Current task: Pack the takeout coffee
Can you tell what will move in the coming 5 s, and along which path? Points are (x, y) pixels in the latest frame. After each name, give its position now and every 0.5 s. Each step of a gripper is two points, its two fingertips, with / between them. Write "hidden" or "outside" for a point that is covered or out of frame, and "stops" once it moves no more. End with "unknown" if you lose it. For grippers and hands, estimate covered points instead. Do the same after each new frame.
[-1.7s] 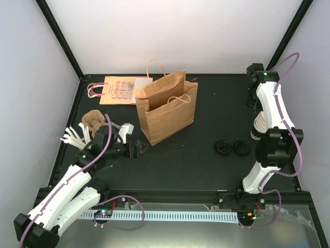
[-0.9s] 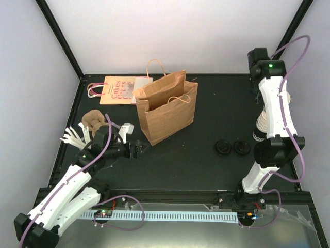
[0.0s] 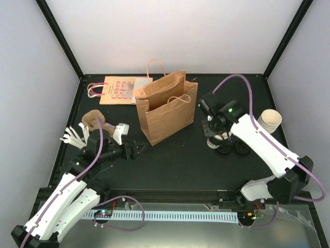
black paper coffee cup: (217, 138) (199, 149) (186, 156) stops
right gripper: (216, 139)/(222, 136) (196, 152)/(202, 148) (182, 161)/(188, 157) (180, 161)/(186, 156) (181, 158)/(188, 153) (205, 144)/(207, 134) (213, 145)/(215, 135) (217, 149)/(220, 139) (220, 152)/(224, 142) stops

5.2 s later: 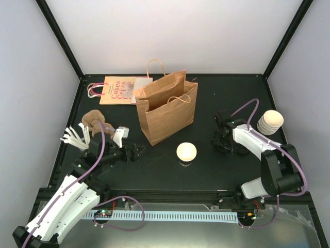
black plastic lid: (222, 147) (211, 146) (195, 150) (190, 151) (188, 151) (185, 151) (183, 152) (181, 153) stops
left gripper: (146, 147)/(145, 150) (151, 149)/(150, 152) (158, 152)/(157, 155) (162, 153)/(161, 156) (164, 153)/(163, 156) (166, 153)/(166, 156) (170, 153)/(169, 157) stops
right gripper: (220, 152)/(224, 141) (210, 152)/(211, 141) (197, 156)/(192, 144) (193, 157)/(186, 145) (191, 157)/(184, 146) (189, 157)/(181, 146) (187, 158)/(179, 147) (185, 158)/(177, 148) stops

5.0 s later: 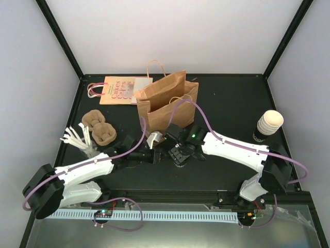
black paper coffee cup: (180, 156) (179, 161) (177, 163) (176, 164) (176, 164) (176, 164) (175, 165) (173, 166) stops
black plastic lid: (180, 153) (179, 157) hidden hidden hidden hidden hidden (173, 164) stops
left gripper: (172, 153)/(172, 157) (169, 153)/(169, 157) (168, 155)/(167, 159) (169, 156)/(168, 159) (170, 156)/(169, 159) (170, 156)/(170, 159) (167, 152)/(167, 155) (166, 149)/(165, 152) (168, 152)/(167, 155) (167, 154)/(167, 158) (167, 155)/(166, 159)
right gripper: (185, 159)/(176, 148) (183, 163)/(174, 153) (181, 166)/(173, 156) (181, 166)/(172, 156) (181, 167)/(172, 156) (181, 167)/(172, 157) (179, 168)/(170, 158) (178, 169)/(168, 159) stops

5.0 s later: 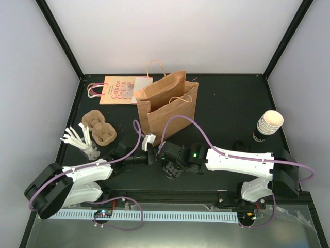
left gripper: (167, 155)/(166, 159) (167, 155)/(166, 159) (167, 154)/(167, 158) (163, 158)/(162, 162) (159, 164)/(158, 168) (156, 171)/(155, 174) (156, 170)/(155, 173) (156, 170)/(155, 173) (157, 166)/(157, 169) (159, 162)/(159, 166) (159, 160)/(159, 164)

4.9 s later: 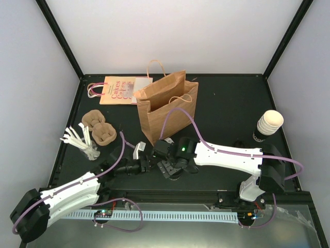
right gripper: (173, 173)/(166, 162) (174, 172)/(166, 161) (179, 168)/(172, 157) (182, 169)/(179, 159) (180, 175)/(176, 162) (179, 176)/(176, 162) (178, 174)/(175, 161) stops

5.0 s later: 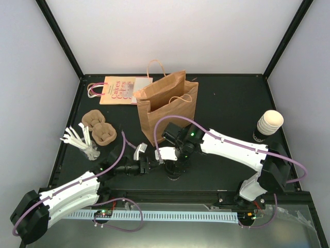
black paper coffee cup: (174, 169) (173, 166) (172, 165) (172, 165) (172, 165) (173, 165) (173, 166) (173, 165) (174, 162) stops
black plastic lid: (174, 166) (173, 164) (172, 162) (172, 162) (172, 162) (173, 163) (173, 163) (173, 162) (174, 159) stops
right gripper: (177, 173)/(174, 160) (175, 169)/(174, 158) (178, 169)/(169, 161) (178, 172)/(168, 164) (177, 172)/(167, 165) (177, 169)/(168, 164) (177, 170)/(167, 164) (176, 169)/(166, 162) (174, 166)/(167, 156) (173, 163)/(167, 153) (172, 163)/(166, 153)

